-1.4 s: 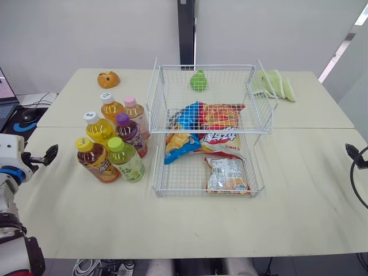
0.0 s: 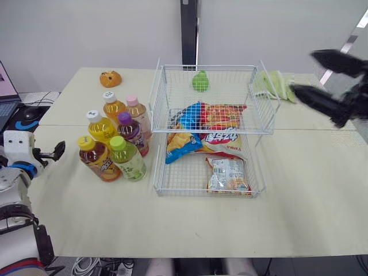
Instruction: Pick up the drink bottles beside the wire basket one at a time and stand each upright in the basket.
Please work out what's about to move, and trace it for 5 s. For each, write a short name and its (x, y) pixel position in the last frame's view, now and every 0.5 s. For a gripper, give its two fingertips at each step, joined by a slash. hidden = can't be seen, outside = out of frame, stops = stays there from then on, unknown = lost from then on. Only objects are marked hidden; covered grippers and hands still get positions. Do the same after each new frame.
iced tea bottle with yellow cap: (100, 160) (98, 161) (96, 162) (100, 159) (101, 158) (101, 158) (98, 161) (44, 118) (93, 20) (239, 34) (254, 58)
yellow drink bottle with white cap: (105, 133) (103, 134) (101, 134) (106, 132) (107, 131) (107, 131) (106, 131) (106, 129) (112, 126) hidden (106, 127)
orange drink bottle with white cap: (118, 113) (116, 114) (114, 114) (118, 113) (119, 112) (120, 112) (119, 111) (120, 108) (125, 106) hidden (120, 106)
dark tea bottle with purple cap: (133, 135) (132, 136) (130, 137) (134, 135) (135, 135) (135, 135) (134, 134) (135, 132) (140, 130) (138, 131) (136, 131)
peach drink bottle with pink cap: (139, 117) (137, 118) (135, 118) (140, 117) (141, 116) (141, 116) (140, 116) (141, 114) (147, 112) (144, 113) (142, 112)
left gripper: (62, 142)/(65, 141) (36, 153)/(51, 153) (10, 165)/(36, 164) (9, 183)/(45, 185) (56, 142)/(89, 145) (85, 132)/(108, 135) (87, 134)/(102, 136) (30, 71)/(41, 76) outside (253, 0)/(262, 0) (274, 17)/(286, 28)
right gripper: (311, 53)/(289, 86) (276, 67)/(262, 104) (241, 81)/(235, 121) (217, 98)/(220, 139) (215, 97)/(215, 137) (219, 92)/(215, 133) (218, 91)/(213, 131) (214, 88)/(207, 128) (236, 79)/(220, 117) (289, 76)/(260, 106) (301, 82)/(267, 112)

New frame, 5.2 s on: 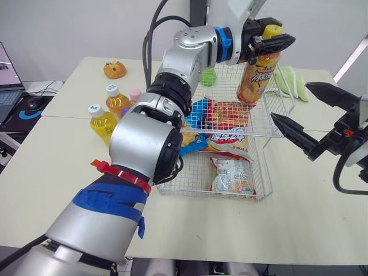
iced tea bottle with yellow cap: (260, 68) (258, 69) (256, 71) (255, 72) (250, 71) (250, 71) (250, 70) (254, 70) (259, 70) (256, 68) (253, 68)
yellow drink bottle with white cap: (106, 127) (109, 127) (112, 127) (114, 127) (107, 129) (106, 129) (98, 129) (108, 81) (138, 23) (191, 48) (222, 64)
left gripper: (282, 24)/(296, 39) (190, 75)/(211, 85) (97, 127)/(127, 130) (5, 178)/(43, 176) (59, 113)/(89, 116) (89, 105)/(111, 109) (85, 106)/(100, 108) outside outside outside (230, 21)/(242, 37)
right gripper: (305, 85)/(270, 114) (271, 83)/(246, 114) (236, 81)/(222, 114) (201, 79)/(198, 114) (213, 79)/(206, 116) (227, 78)/(214, 114) (228, 77)/(216, 113) (232, 73)/(217, 109) (242, 69)/(222, 103) (263, 72)/(237, 104) (275, 75)/(245, 106)

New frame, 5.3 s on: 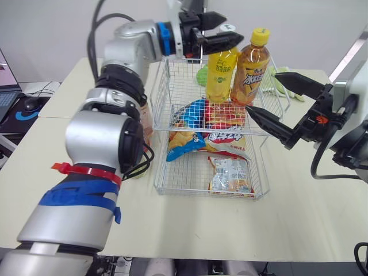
orange drink bottle with white cap: hidden (117, 108) (123, 108) (125, 108) (121, 109) (120, 108) (102, 104) (111, 50) (155, 32) (187, 51) (189, 59)
left gripper: (227, 19)/(244, 37) (97, 37)/(124, 49) (35, 151)/(69, 151) (57, 121)/(88, 123) (90, 96)/(116, 100) (108, 86)/(125, 90) (91, 77)/(104, 80) outside outside (182, 1)/(194, 12) (161, 5)/(177, 18)
right gripper: (275, 75)/(245, 107) (237, 78)/(220, 112) (202, 80)/(195, 116) (203, 81)/(196, 118) (216, 81)/(203, 116) (221, 81)/(206, 116) (224, 75)/(209, 109) (235, 70)/(217, 105) (245, 72)/(225, 105) (248, 75)/(227, 107) (246, 77)/(226, 109)

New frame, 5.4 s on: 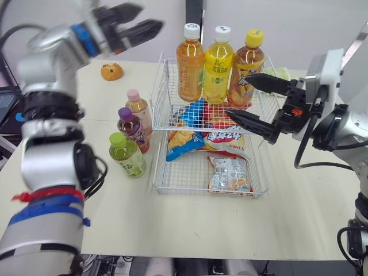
orange drink bottle with white cap: (190, 65) (197, 67) (197, 68) (193, 67) stops
green tea bottle with green cap: (128, 156) (134, 154) (135, 153) (131, 155) (130, 154) (107, 129) (149, 101) (208, 75) (252, 83) (255, 88) (254, 89)
peach drink bottle with pink cap: (139, 113) (146, 113) (147, 113) (143, 114) (142, 114) (144, 114) (144, 113) (143, 113) hidden hidden (142, 113)
left gripper: (143, 7)/(163, 23) (35, 122)/(70, 123) (58, 148)/(92, 154) (111, 128)/(136, 141) (123, 127)/(137, 135) (105, 96)/(116, 104) (156, 63)/(164, 73) (226, 31)/(232, 42) (277, 46)/(282, 59) (281, 37)/(293, 66) (193, 0)/(212, 4)
right gripper: (244, 78)/(225, 111) (207, 88)/(203, 127) (194, 95)/(195, 135) (203, 92)/(200, 132) (208, 90)/(202, 129) (209, 86)/(203, 125) (234, 84)/(221, 121) (266, 84)/(244, 118) (289, 90)/(260, 120) (292, 90)/(262, 119) (258, 95)/(239, 130)

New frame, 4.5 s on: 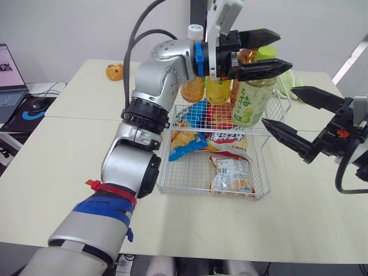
dark tea bottle with purple cap: hidden (136, 132) (135, 132) (136, 132) (136, 131) (137, 131) (133, 132) (136, 80) (168, 57) (216, 76) (220, 84)
left gripper: (281, 37)/(293, 66) (193, 0)/(212, 4) (82, 110)/(110, 115) (80, 125)/(105, 130) (104, 116)/(125, 121) (129, 106)/(144, 112) (125, 106)/(138, 110) (126, 40)/(138, 41) (169, 12)/(177, 16) (234, 35)/(240, 49) (227, 27)/(237, 45)
right gripper: (292, 90)/(262, 119) (258, 95)/(239, 130) (224, 89)/(214, 124) (220, 87)/(210, 122) (223, 85)/(212, 121) (226, 84)/(214, 120) (227, 82)/(214, 120) (234, 76)/(219, 113) (248, 75)/(229, 111) (265, 81)/(240, 115) (264, 83)/(238, 117)

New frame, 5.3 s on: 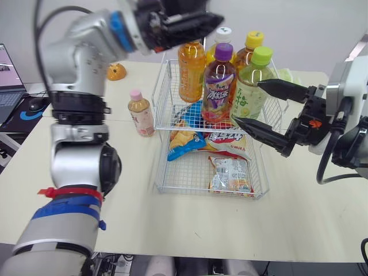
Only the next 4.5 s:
peach drink bottle with pink cap: (141, 114) (144, 113) (146, 113) (145, 113) (143, 114) (142, 113) (132, 101) (122, 89) (115, 56) (134, 36)
left gripper: (210, 0)/(224, 18) (109, 54)/(132, 66) (88, 127)/(113, 132) (106, 107)/(132, 114) (125, 87)/(148, 94) (133, 87)/(148, 91) (124, 73)/(138, 78) (115, 58)/(128, 64) (106, 21)/(119, 23) (122, 0)/(134, 0)
right gripper: (257, 84)/(233, 118) (225, 83)/(212, 120) (207, 83)/(199, 120) (212, 82)/(202, 119) (223, 82)/(208, 117) (227, 78)/(211, 114) (227, 78)/(211, 114) (228, 77)/(212, 113) (226, 75)/(211, 112) (230, 71)/(213, 109)

